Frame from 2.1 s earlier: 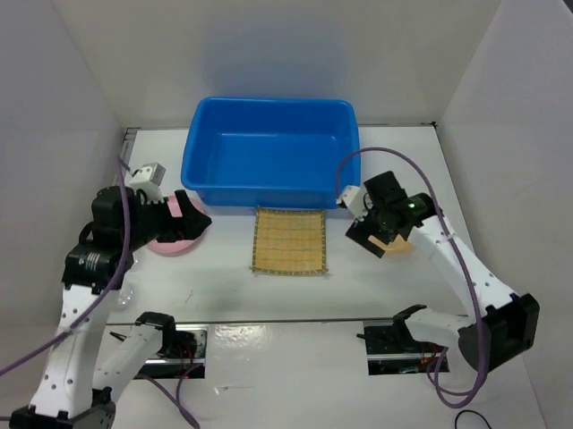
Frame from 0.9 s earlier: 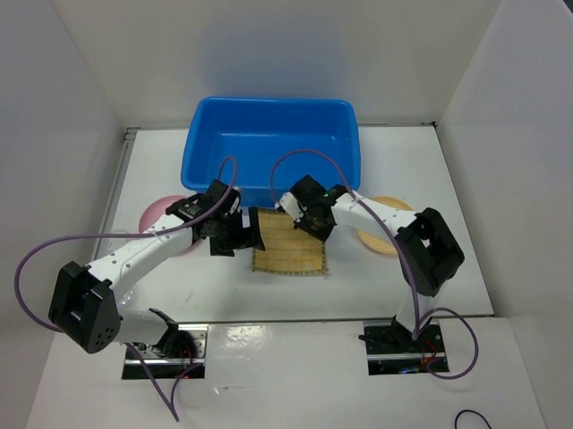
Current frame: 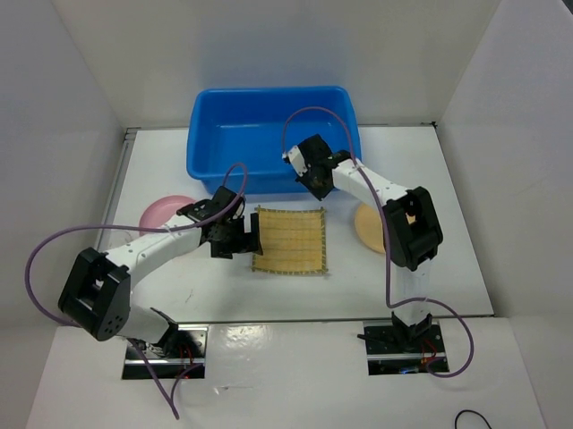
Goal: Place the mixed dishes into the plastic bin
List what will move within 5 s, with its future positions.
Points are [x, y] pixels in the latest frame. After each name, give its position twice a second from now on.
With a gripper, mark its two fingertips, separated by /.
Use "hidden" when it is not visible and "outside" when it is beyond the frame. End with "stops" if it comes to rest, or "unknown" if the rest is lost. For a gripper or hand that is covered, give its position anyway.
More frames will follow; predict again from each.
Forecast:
square woven bamboo tray: [289, 241] [289, 241] [294, 242] [300, 242] [298, 240] [290, 239] [288, 198] [290, 142] [290, 134] [294, 150] [297, 154]
robot's left gripper: [234, 257]/[261, 253] [238, 263]/[265, 257] [256, 257]/[279, 248] [271, 262]/[277, 259] [268, 249]/[268, 249] [261, 241]/[261, 241] [256, 209]/[256, 209] [254, 138]/[254, 138] [264, 141]/[264, 141] [273, 159]/[273, 159] [256, 160]/[274, 145]
robot's right gripper: [320, 194]/[320, 194] [322, 238]/[322, 238] [320, 245]/[320, 245] [321, 247]/[321, 247] [329, 234]/[329, 234] [350, 207]/[350, 207] [371, 198]/[371, 198] [398, 201]/[398, 201] [409, 200]/[409, 200] [404, 203]/[404, 203] [402, 203]/[405, 203]

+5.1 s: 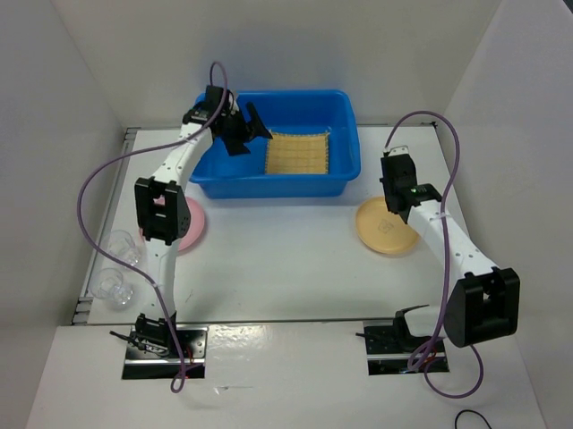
pink plate: [172, 224] [172, 224] [172, 224] [172, 224] [175, 217] [167, 189] [163, 133] [214, 73] [270, 116] [302, 145] [303, 152]
robot's left gripper: [250, 151]/[271, 138] [154, 153]/[183, 141] [138, 217]/[166, 205] [131, 228]/[157, 216] [148, 232]/[152, 230] [138, 196]/[138, 196] [118, 148]/[118, 148] [196, 98]/[196, 98] [276, 144]/[276, 144] [278, 159]/[279, 158] [271, 165]/[287, 147]
robot's right gripper: [402, 203]/[405, 202] [400, 202]/[404, 202] [398, 206]/[402, 205] [398, 206]/[401, 206] [397, 208]/[401, 207] [398, 208]/[402, 207] [399, 208]/[403, 207] [400, 207]/[404, 206] [402, 205]/[406, 204] [393, 206]/[411, 203] [416, 201]/[443, 199]

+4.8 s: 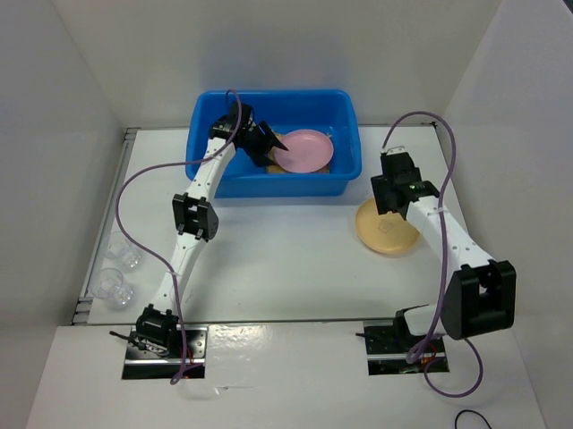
yellow plate: [388, 225] [388, 225] [392, 227] [410, 189] [407, 146] [313, 118] [304, 142] [303, 150] stops
robot's left gripper: [274, 164]/[287, 150] [238, 131]/[261, 115] [235, 131]/[267, 125] [203, 163]/[237, 160] [171, 182]/[205, 174] [136, 185]/[170, 170] [123, 216]/[156, 198] [124, 222]/[153, 207] [121, 229]/[147, 215] [121, 233]/[143, 221] [124, 241]/[141, 232]
robot's right gripper: [390, 206]/[415, 201] [433, 225]/[456, 225] [414, 238]/[432, 238] [421, 232]/[421, 232] [459, 117]/[459, 117] [336, 109]/[336, 109] [326, 133]/[326, 133] [328, 134]/[339, 128] [334, 157]/[349, 148] [376, 216]/[389, 208] [390, 219]/[404, 211]

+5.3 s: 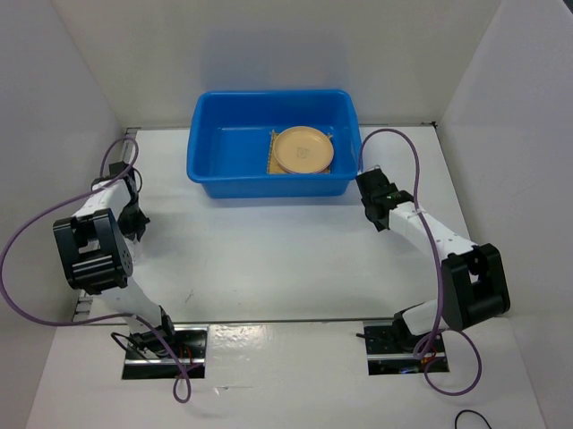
clear plastic cup: [125, 248] [123, 159] [195, 128] [227, 163] [230, 169] stops
clear plastic cup: hidden hidden [113, 288] [113, 288] [113, 288] [113, 288] hidden hidden hidden hidden [231, 138]
robot's left gripper: [135, 241]/[135, 241] [129, 144]/[130, 143] [231, 133]/[233, 133] [237, 167]/[238, 167] [229, 174]/[250, 173] [174, 150]/[206, 141] [108, 272]/[125, 249] [109, 279]/[125, 256] [116, 256]/[116, 256] [154, 119]/[154, 119] [242, 133]/[242, 133]
robot's right gripper: [390, 222]/[404, 215] [393, 220]/[409, 215] [385, 218]/[402, 212] [386, 216]/[403, 210] [386, 215]/[403, 210] [384, 217]/[402, 211] [379, 224]/[395, 216] stops

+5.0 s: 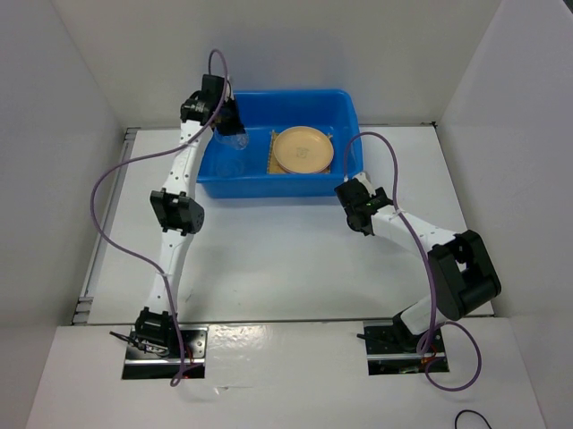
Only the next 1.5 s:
clear plastic cup: [231, 137] [229, 150] [232, 154] [232, 154]
robot's left gripper: [242, 131]/[242, 131] [236, 146]/[240, 144] [213, 119]/[241, 113] [143, 146]/[179, 132]

